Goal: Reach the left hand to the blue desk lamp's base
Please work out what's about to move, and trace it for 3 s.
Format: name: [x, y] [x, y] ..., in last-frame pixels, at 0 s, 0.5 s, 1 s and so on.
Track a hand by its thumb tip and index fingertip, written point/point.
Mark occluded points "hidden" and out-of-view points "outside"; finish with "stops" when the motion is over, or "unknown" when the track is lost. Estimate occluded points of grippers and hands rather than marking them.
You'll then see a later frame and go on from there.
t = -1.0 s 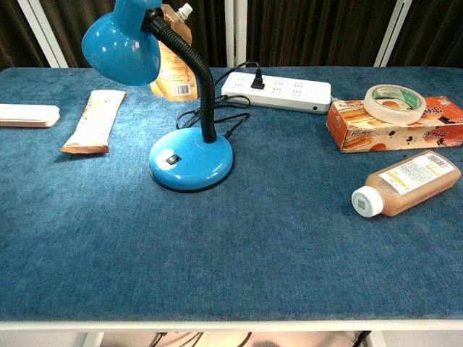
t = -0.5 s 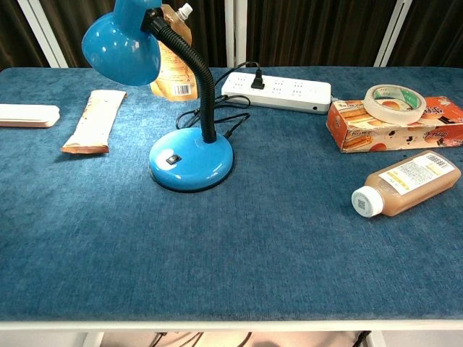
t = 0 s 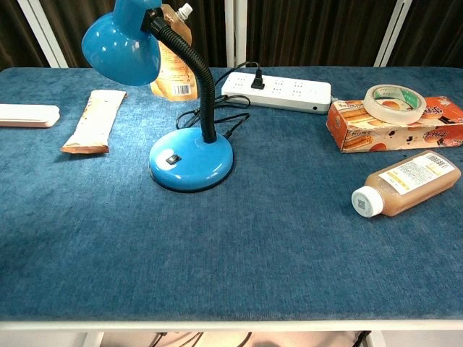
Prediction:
left silver and black robot hand: outside [82, 200]/[132, 93] [135, 220]/[184, 131] [142, 215]/[176, 150] [140, 218]/[177, 158] [143, 220]/[178, 158] [137, 208]/[171, 143]

